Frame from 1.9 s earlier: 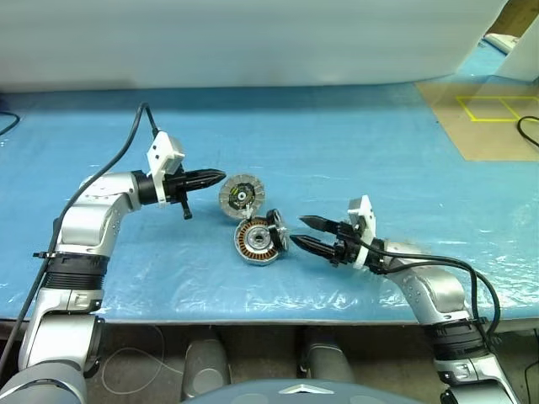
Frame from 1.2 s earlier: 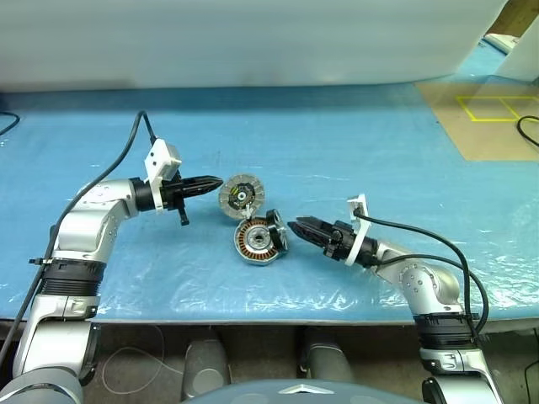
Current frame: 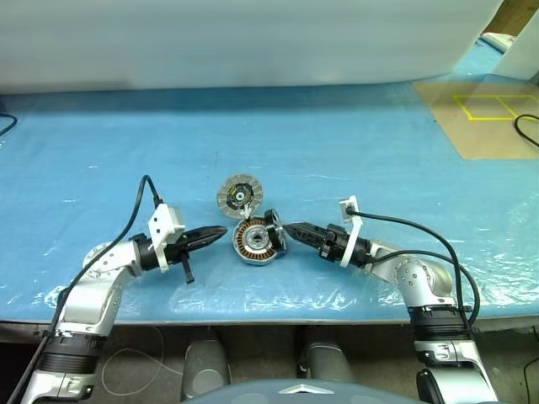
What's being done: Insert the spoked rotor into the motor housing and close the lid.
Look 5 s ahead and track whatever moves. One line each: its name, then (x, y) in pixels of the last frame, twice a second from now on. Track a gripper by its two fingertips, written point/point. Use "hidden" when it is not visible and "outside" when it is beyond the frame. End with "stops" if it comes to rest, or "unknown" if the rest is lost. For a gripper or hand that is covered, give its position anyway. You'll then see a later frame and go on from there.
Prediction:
spoked rotor with black rim: (275, 230) (275, 229) (275, 229) (276, 233) (276, 240) (275, 244) (275, 244) (275, 244) (275, 245) (274, 245) (273, 240)
right gripper: (289, 225)/(282, 226) (287, 225)/(282, 226) (286, 225)/(281, 226) (285, 224)/(279, 224) (287, 228)/(282, 228) (289, 239)/(285, 241) (287, 244)/(283, 247) (285, 243)/(282, 249) (283, 241)/(279, 250) (281, 242)/(279, 249) (281, 238)/(280, 242)

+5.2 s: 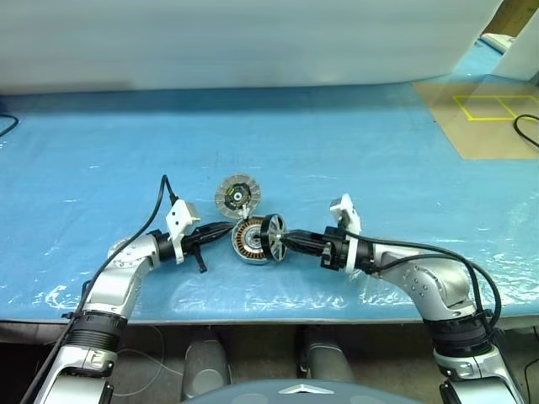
spoked rotor with black rim: (273, 237) (269, 231) (265, 225) (263, 231) (257, 237) (254, 234) (256, 232) (257, 233) (257, 236) stops
left gripper: (235, 224)/(235, 226) (233, 227)/(233, 230) (231, 231)/(232, 233) (227, 235)/(228, 238) (225, 238)/(226, 240) (225, 237)/(226, 240) (226, 237)/(227, 239) (226, 235)/(227, 238) (226, 232)/(227, 234) (228, 226)/(229, 229) (241, 227)/(242, 229)
right gripper: (281, 235)/(280, 239) (276, 227)/(275, 232) (271, 220)/(270, 225) (265, 224)/(266, 231) (257, 229)/(259, 236) (254, 226)/(257, 234) (256, 225)/(259, 232) (256, 222)/(259, 232) (253, 218)/(254, 229) (252, 220)/(251, 225) (260, 218)/(259, 222)

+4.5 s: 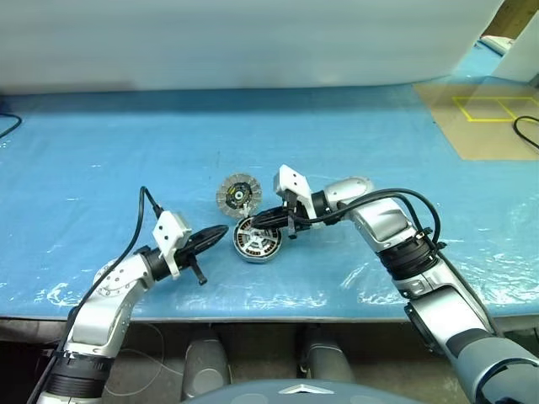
round silver motor lid: (239, 195) (239, 196) (239, 196) (238, 197) (241, 196) (242, 197) (243, 203) (243, 202) (246, 202) stops
left gripper: (228, 226)/(229, 229) (241, 227)/(242, 229) (255, 227)/(255, 230) (263, 227)/(263, 229) (268, 224)/(268, 226) (272, 224)/(273, 227) (251, 232)/(252, 234) (220, 237)/(221, 240) (213, 197)/(214, 199) (235, 181)/(236, 183) (251, 185)/(252, 188)
right gripper: (252, 220)/(251, 225) (260, 218)/(259, 222) (267, 217)/(267, 220) (272, 216)/(272, 219) (272, 217)/(272, 220) (272, 218)/(272, 221) (269, 215)/(269, 217) (273, 210)/(273, 213) (281, 224)/(281, 226) (284, 237)/(284, 240) (286, 245)/(286, 248)

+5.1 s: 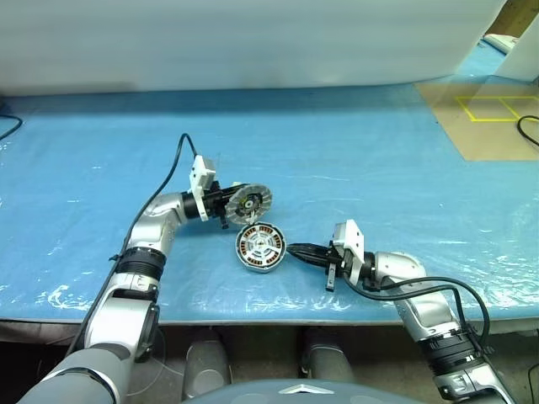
silver motor housing: (260, 247) (260, 248) (260, 248) (260, 248) (260, 248) (260, 249) (256, 249) (254, 248) (252, 247) (250, 245) (249, 243)
round silver motor lid: (248, 205) (258, 228) (262, 242) (261, 244) (261, 244) (260, 244) (256, 244) (255, 242) (253, 242) (250, 240) (248, 239)
left gripper: (254, 186)/(255, 189) (271, 211)/(271, 214) (276, 232)/(276, 235) (269, 238)/(269, 241) (255, 238)/(255, 241) (243, 247)/(243, 250) (233, 253)/(234, 256) (228, 255)/(229, 258) (221, 258)/(221, 260) (216, 256)/(218, 259) (214, 255)/(216, 258)
right gripper: (286, 247)/(286, 249) (292, 240)/(292, 242) (293, 236)/(293, 239) (286, 231)/(286, 234) (273, 223)/(272, 233) (264, 215)/(260, 252) (259, 219)/(257, 257) (252, 224)/(249, 253) (248, 222)/(246, 251) (246, 222)/(243, 250) (244, 221)/(241, 251)

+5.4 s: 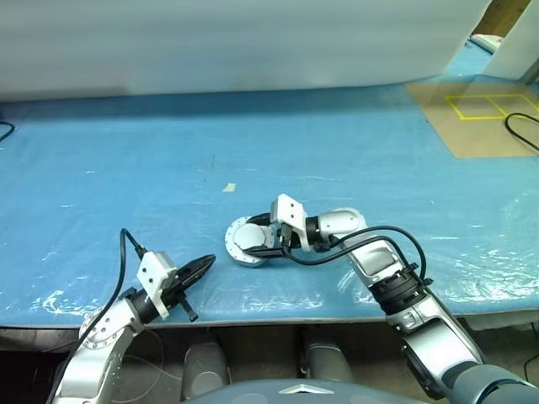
silver motor housing: (250, 243) (253, 244) (253, 245) (255, 246) (255, 246) (257, 244) (258, 244) (257, 244) (253, 238) (249, 226) (250, 195)
round silver motor lid: (250, 240) (253, 240) (253, 241) (256, 241) (255, 241) (257, 240) (257, 240) (257, 239) (253, 233) (248, 221) (250, 192)
left gripper: (214, 255)/(216, 258) (220, 246)/(222, 249) (227, 231)/(228, 233) (237, 240)/(237, 242) (238, 239)/(238, 242) (239, 238)/(240, 241) (240, 238)/(241, 241) (239, 238)/(239, 240) (231, 227)/(230, 230) (216, 203)/(212, 208) (226, 186)/(223, 196)
right gripper: (246, 221)/(243, 251) (248, 222)/(246, 251) (249, 223)/(247, 251) (251, 223)/(248, 252) (256, 221)/(248, 256) (274, 208)/(260, 227) (272, 237)/(267, 236) (271, 246)/(268, 240) (270, 241)/(268, 235) (268, 230)/(265, 223) (268, 206)/(265, 198)

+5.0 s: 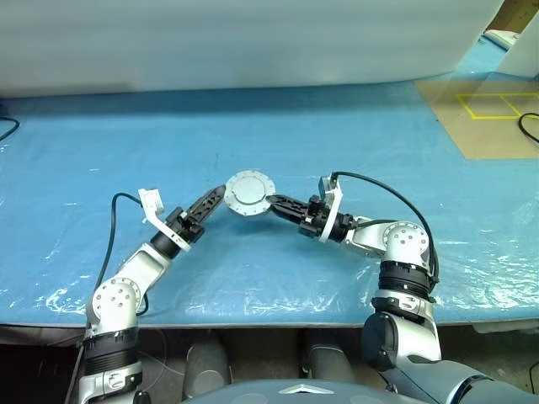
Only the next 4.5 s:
silver motor housing: (250, 195) (244, 202) (241, 201) (242, 204) (224, 188) (193, 182) (180, 184) (169, 188) stops
round silver motor lid: (250, 192) (243, 198) (240, 197) (241, 201) (224, 185) (192, 179) (180, 181) (168, 184) stops
left gripper: (226, 186)/(223, 196) (242, 190)/(236, 203) (239, 187)/(236, 201) (237, 190)/(234, 203) (216, 175)/(216, 188) (184, 169)/(187, 182) (172, 171)/(176, 184) (140, 177)/(147, 192) (156, 164)/(182, 167) (190, 179)/(217, 193)
right gripper: (268, 206)/(265, 198) (262, 211)/(260, 203) (260, 211)/(257, 203) (262, 215)/(258, 206) (263, 201)/(262, 188) (265, 188)/(266, 173) (263, 189)/(261, 181) (262, 193)/(259, 188) (269, 188)/(258, 193) (285, 175)/(266, 194)

